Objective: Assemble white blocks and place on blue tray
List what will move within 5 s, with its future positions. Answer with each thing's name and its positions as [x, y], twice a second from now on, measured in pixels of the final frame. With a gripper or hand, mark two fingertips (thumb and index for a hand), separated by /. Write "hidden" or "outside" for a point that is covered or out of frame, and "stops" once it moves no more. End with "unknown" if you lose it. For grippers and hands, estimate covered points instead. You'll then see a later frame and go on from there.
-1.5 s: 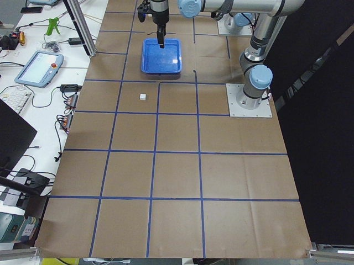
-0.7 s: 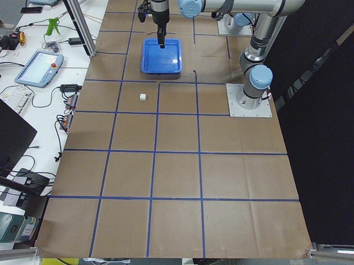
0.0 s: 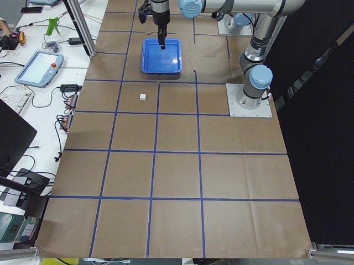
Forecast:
white block: [143, 97] [143, 97] [143, 97] [143, 97] [143, 97] [143, 97] [143, 91] [142, 86] [142, 81] [150, 65] [156, 58]
human hand: [5, 35]/[8, 36] [7, 34]/[10, 34] [9, 32]/[12, 33] stops
robot's left gripper: [163, 49]/[165, 37] [162, 53]/[164, 41] [157, 66]/[160, 54] [145, 81]/[149, 69] [141, 94]/[145, 82] [141, 103]/[145, 91] [142, 103]/[144, 95] [141, 98]/[142, 94] [141, 84]/[144, 80] [148, 67]/[152, 65] [155, 59]/[160, 59]
robot's right gripper: outside outside outside outside outside outside outside outside outside [157, 5]/[146, 5] [157, 12]/[146, 12]

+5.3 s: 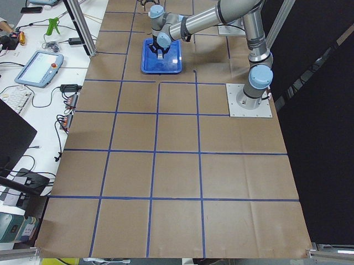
white block: [150, 14] [150, 14] [150, 14] [150, 13] [150, 13] [149, 8] [152, 10] [153, 20] [153, 31] [154, 40] [157, 46]
robot's left gripper: [159, 58]/[163, 58] [161, 58]/[165, 59] [158, 56]/[169, 57] [156, 48]/[169, 48] [162, 41]/[175, 38] [165, 38]/[172, 30] [170, 37]/[173, 27] [169, 37]/[169, 27] [165, 39]/[165, 28] [164, 42]/[164, 30] [163, 43]/[163, 31]
robot's right gripper: [157, 12]/[147, 13] [157, 13]/[147, 14] [156, 14]/[149, 14] [155, 14]/[149, 14] [153, 13]/[149, 13] [152, 7]/[148, 7] [155, 10]/[151, 10] [156, 17]/[152, 17] [155, 28]/[150, 28] [158, 43]/[154, 42] [162, 51]/[157, 50]

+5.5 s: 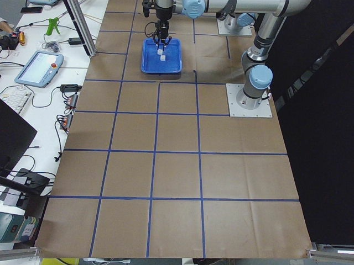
robot's right gripper: [164, 52]/[159, 51] [165, 52]/[160, 52] [166, 54]/[161, 53] [166, 54]/[161, 54] [166, 54]/[162, 54] [167, 55]/[162, 54] [167, 54]/[161, 54] [167, 54]/[161, 53] [167, 47]/[155, 45] [166, 29]/[154, 28] [169, 4]/[158, 3]

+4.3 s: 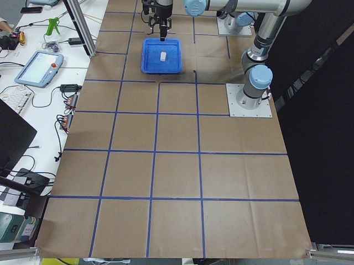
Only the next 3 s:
robot's right gripper: [166, 37]/[154, 35] [168, 12]/[156, 11] outside outside outside outside outside

